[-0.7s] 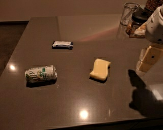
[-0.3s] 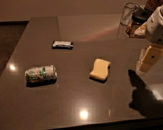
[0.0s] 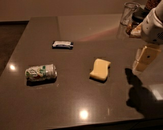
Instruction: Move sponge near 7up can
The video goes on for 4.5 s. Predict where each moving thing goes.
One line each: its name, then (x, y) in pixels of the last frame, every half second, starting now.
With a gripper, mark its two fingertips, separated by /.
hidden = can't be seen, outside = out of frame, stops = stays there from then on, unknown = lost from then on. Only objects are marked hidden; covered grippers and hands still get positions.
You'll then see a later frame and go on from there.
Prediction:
yellow sponge: (100, 70) (100, 70) (100, 70) (100, 70) (100, 70) (97, 70) (86, 67) (75, 70) (71, 72) (71, 73)
robot gripper: (131, 33)/(136, 73) (118, 40)/(126, 78) (105, 48)/(117, 83) (96, 52)/(111, 84) (93, 57)/(107, 84) (91, 61)/(103, 82) (82, 58)/(91, 77) (71, 61)/(81, 80) (67, 63)/(77, 82) (67, 64)/(77, 84)

